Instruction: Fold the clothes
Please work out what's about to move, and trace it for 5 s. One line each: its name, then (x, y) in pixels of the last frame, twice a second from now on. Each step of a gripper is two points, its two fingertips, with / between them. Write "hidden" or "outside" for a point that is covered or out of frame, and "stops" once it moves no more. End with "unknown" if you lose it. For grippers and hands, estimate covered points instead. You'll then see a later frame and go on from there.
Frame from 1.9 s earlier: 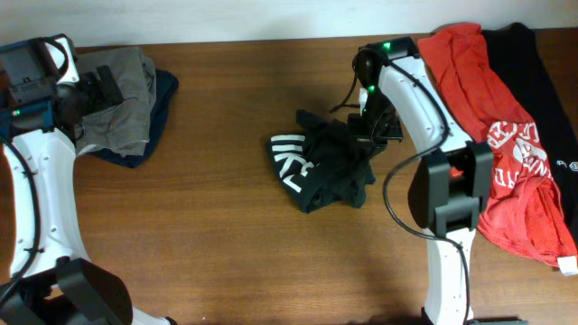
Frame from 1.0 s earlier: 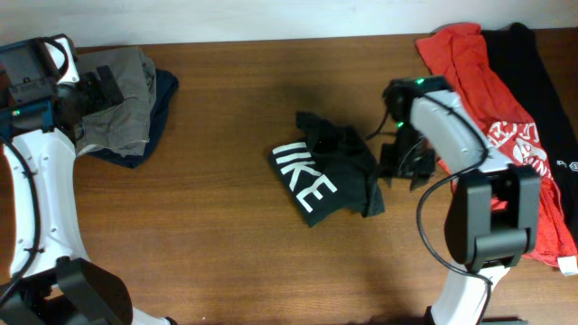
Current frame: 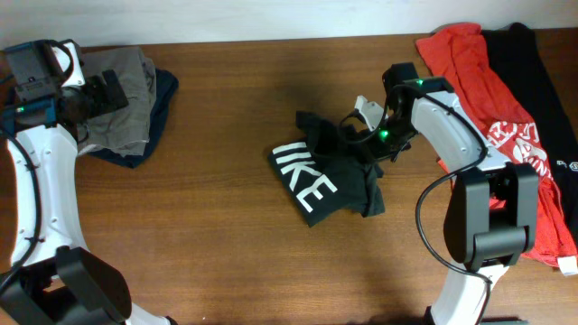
dark Nike T-shirt: (329, 170) (336, 169) (344, 169) (347, 169) (346, 169) (338, 167) (317, 160) (308, 157) (308, 157) stops
robot's left gripper: (73, 104)/(119, 89) (73, 105)/(119, 90) (73, 105)/(119, 90) (79, 110)/(124, 95) (102, 107)/(146, 95) (105, 109)/(149, 97) (111, 114)/(154, 103) (115, 112)/(157, 102) (174, 114)/(214, 111) (263, 146)/(295, 150) (252, 163)/(287, 173)
robot's right gripper: (362, 160)/(363, 160) (401, 156)/(407, 157) (385, 127)/(409, 126) (369, 167)/(392, 169) (373, 197)/(385, 199) (383, 187)/(385, 188) (354, 184)/(356, 184) (332, 188)/(334, 187) (337, 126)/(361, 123) (412, 111)/(427, 114) (412, 111)/(427, 114)

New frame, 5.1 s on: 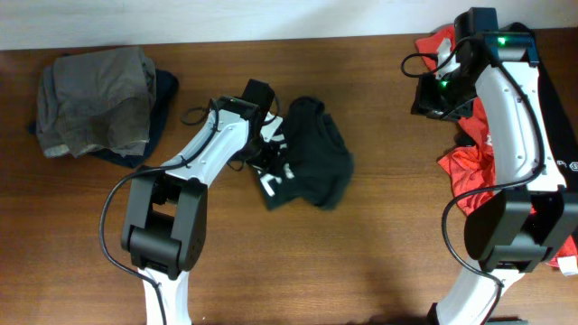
dark Nike T-shirt: (303, 156) (278, 145) (259, 136) (259, 136) (262, 136) (279, 135) (277, 135) stops
robot's left gripper: (243, 157)/(279, 169) (217, 117)/(251, 137) (222, 102)/(258, 123) (270, 109)/(308, 113) (280, 123)/(313, 120) (305, 121)/(305, 121) (304, 121)/(304, 121) (289, 122)/(303, 128) (289, 125)/(313, 130) (303, 127)/(327, 131) (300, 126)/(323, 131)
robot's right gripper: (412, 111)/(427, 114) (413, 111)/(428, 115) (413, 107)/(433, 111) (422, 106)/(442, 111) stops

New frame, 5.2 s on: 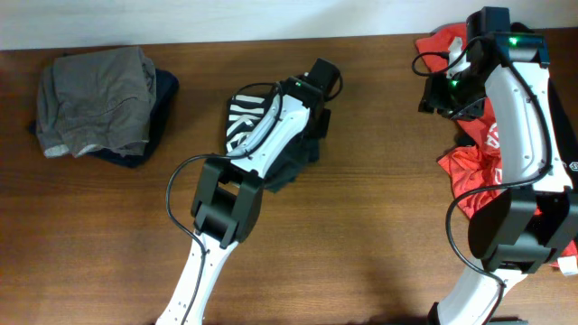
dark Nike T-shirt: (274, 135) (274, 134) (275, 133) (271, 125) (230, 91) (152, 69) (83, 77) (18, 90) (31, 95) (59, 94) (90, 93)
robot's left gripper: (303, 126)/(315, 128) (301, 120)/(324, 125) (314, 118)/(314, 118) (298, 102)/(299, 103) (227, 45)/(228, 45) (120, 11)/(121, 12) (4, 6)/(6, 7) outside/(0, 30) (11, 47)/(13, 48) (89, 42)/(96, 49) (181, 51)/(207, 82)
robot's right gripper: (420, 109)/(443, 114) (420, 109)/(443, 114) (420, 111)/(443, 116) (420, 111)/(443, 116) (420, 111)/(443, 116) (420, 111)/(443, 116) (420, 116)/(443, 121) (420, 122)/(443, 127) stops

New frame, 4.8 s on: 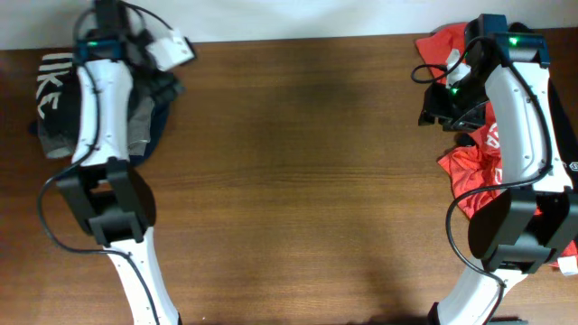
robot's left gripper: (162, 52)/(183, 89) (185, 55)/(218, 72) (219, 57)/(250, 71) stops
robot's right gripper: (420, 123)/(443, 128) (424, 115)/(444, 118) (447, 63)/(501, 70) (447, 56)/(500, 67) (482, 19)/(558, 5) (448, 98)/(513, 84) (411, 183)/(463, 173) (402, 200)/(450, 191) stops

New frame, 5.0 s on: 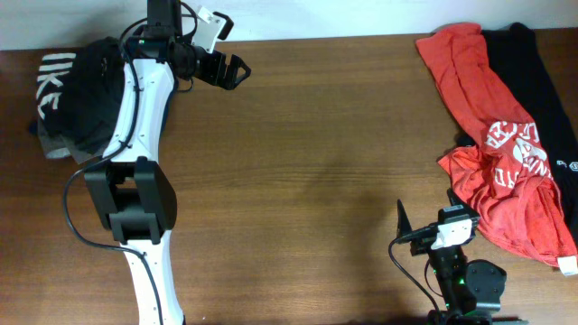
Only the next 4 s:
robot's left gripper: (218, 57)/(249, 71) (201, 59)/(237, 73) (157, 62)/(209, 82) (172, 165)/(218, 180) (167, 199)/(213, 211) (154, 206)/(202, 213) stops

